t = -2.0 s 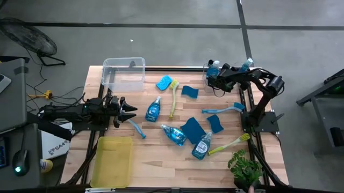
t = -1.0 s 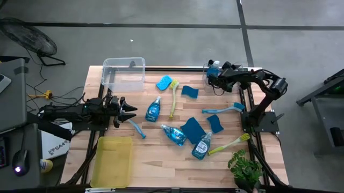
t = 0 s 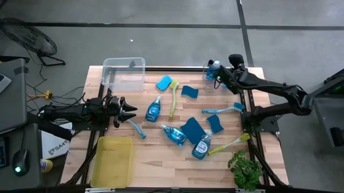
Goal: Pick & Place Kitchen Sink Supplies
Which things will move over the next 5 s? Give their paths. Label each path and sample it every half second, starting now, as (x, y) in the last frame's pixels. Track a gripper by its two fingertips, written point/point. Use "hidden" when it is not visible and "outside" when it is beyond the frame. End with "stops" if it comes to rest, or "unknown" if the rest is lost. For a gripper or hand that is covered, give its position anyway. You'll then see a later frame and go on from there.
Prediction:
blue dish brush: (224, 109) (224, 109) (224, 109) (224, 109) (224, 109) (224, 109) (224, 109) (224, 109) (222, 109) (220, 108) (210, 102)
robot's right gripper: (242, 63)/(241, 56) (221, 64)/(225, 58) (201, 92)/(204, 84) (214, 104)/(216, 96) (224, 112)/(225, 104) (231, 113)/(231, 106) (228, 113)/(228, 105) (228, 112)/(227, 106) (228, 110)/(227, 107) (226, 111)/(226, 110) (213, 105)/(213, 104)

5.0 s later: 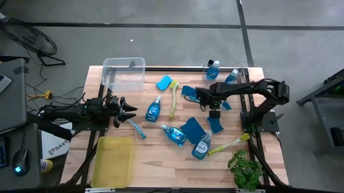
blue dish brush: (210, 102) (184, 99) (161, 100) (159, 100) (157, 100) (155, 100) (154, 98) (147, 89) (133, 74) (128, 67) (127, 66)
robot's left gripper: (137, 110)/(136, 115) (136, 104)/(136, 110) (132, 97)/(132, 104) (141, 96)/(141, 104) (156, 96)/(157, 104) (158, 97)/(158, 102) (157, 97)/(158, 101) (146, 82)/(148, 85) (134, 70)/(137, 72) (131, 62)/(133, 65) (129, 64)/(132, 67)
robot's right gripper: (213, 105)/(213, 104) (185, 103)/(185, 102) (162, 103)/(162, 101) (155, 104)/(155, 103) (156, 104)/(156, 103) (157, 103)/(157, 102) (157, 102)/(158, 99) (164, 95)/(166, 88) (165, 97)/(167, 90) stops

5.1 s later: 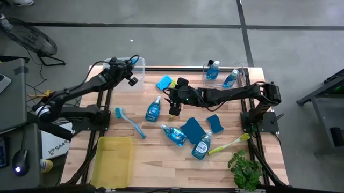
blue dish brush: (127, 66) (127, 68) (125, 69) (123, 70) (122, 71) (124, 71) (130, 73) (133, 74) stops
robot's left gripper: (129, 65)/(131, 67) (128, 66)/(131, 69) (126, 64)/(131, 68) (121, 58)/(129, 64) (118, 56)/(126, 63) (116, 55)/(125, 61) (113, 55)/(123, 63) (127, 80)/(131, 90) (131, 100)/(131, 110) (133, 109)/(130, 120) (133, 116)/(129, 125)

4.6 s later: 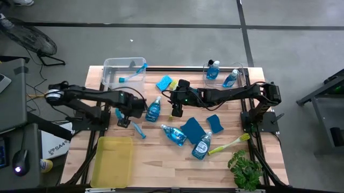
blue dish brush: (130, 122) (130, 122) (130, 122) (130, 122) (130, 121) (131, 118) (131, 104) (128, 81) (126, 65) (124, 62) (124, 68)
robot's left gripper: (133, 110)/(129, 121) (134, 117)/(130, 125) (133, 117)/(129, 125) (131, 119)/(130, 123) (129, 120)/(129, 121) (133, 115)/(132, 116) (134, 105)/(134, 106) (128, 76)/(129, 77) (123, 61)/(124, 62) (121, 61)/(123, 62) (122, 69)/(123, 70)
robot's right gripper: (168, 100)/(170, 93) (168, 100)/(170, 93) (168, 101)/(170, 93) (168, 101)/(170, 93) (168, 100)/(170, 93) (172, 98)/(174, 91) stops

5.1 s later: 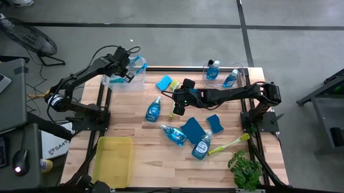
robot's left gripper: (123, 70)/(124, 71) (121, 73)/(124, 75) (131, 67)/(134, 70) (136, 64)/(139, 68) (138, 65)/(141, 69) (139, 68)/(142, 73) (136, 70)/(138, 73) (134, 72)/(135, 73) (130, 72)/(132, 75) (127, 65)/(132, 71) (132, 66)/(137, 71)

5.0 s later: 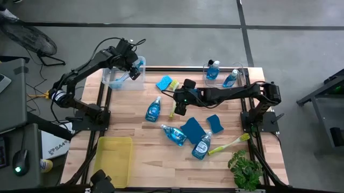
robot's left gripper: (132, 66)/(137, 71) (136, 60)/(141, 67) (149, 72)/(151, 81) (155, 79)/(157, 87) (156, 85)/(159, 92) (156, 86)/(159, 93) stops
robot's right gripper: (174, 99)/(177, 92) (176, 93)/(180, 88) (180, 94)/(185, 89) (193, 92)/(198, 87) (201, 94)/(206, 89) (210, 116)/(214, 110) (226, 141)/(225, 134) (226, 150)/(225, 143) (228, 149)/(226, 141) (227, 146)/(226, 142) (228, 146)/(227, 145)

